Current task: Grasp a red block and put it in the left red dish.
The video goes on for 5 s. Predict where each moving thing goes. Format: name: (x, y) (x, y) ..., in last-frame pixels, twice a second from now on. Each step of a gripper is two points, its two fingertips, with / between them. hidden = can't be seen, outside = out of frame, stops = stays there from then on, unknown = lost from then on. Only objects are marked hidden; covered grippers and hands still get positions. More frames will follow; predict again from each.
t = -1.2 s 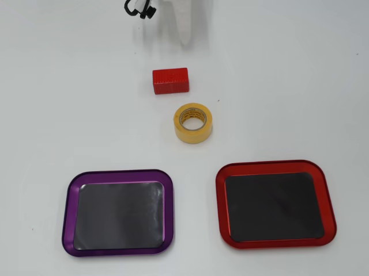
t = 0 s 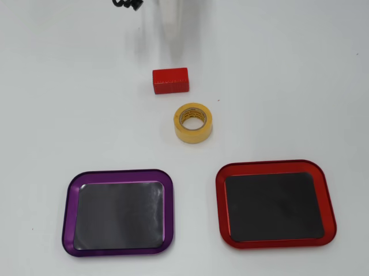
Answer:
red block: (171, 81) (171, 81) (171, 81) (171, 81) (171, 81) (171, 81) (169, 68) (227, 21) (262, 68) (293, 138) (294, 159)
gripper: (163, 34)/(163, 34) (160, 25)/(156, 35) (162, 30)/(159, 53) (175, 51)/(176, 76) (176, 64)/(177, 88) (175, 66)/(177, 91) (175, 66)/(176, 71) (230, 28)/(234, 30) (280, 64)/(285, 63) (311, 139)/(317, 141) (302, 156)/(308, 159)

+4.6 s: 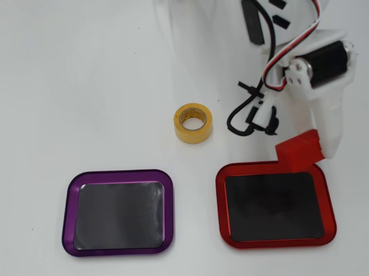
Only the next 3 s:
red block: (300, 151) (292, 161) (297, 193) (298, 199) stops
gripper: (314, 147)/(320, 149) (304, 156)/(310, 159) (298, 149)/(312, 158) (283, 32)/(311, 50) outside (189, 23)/(194, 31) (186, 33)/(190, 43)

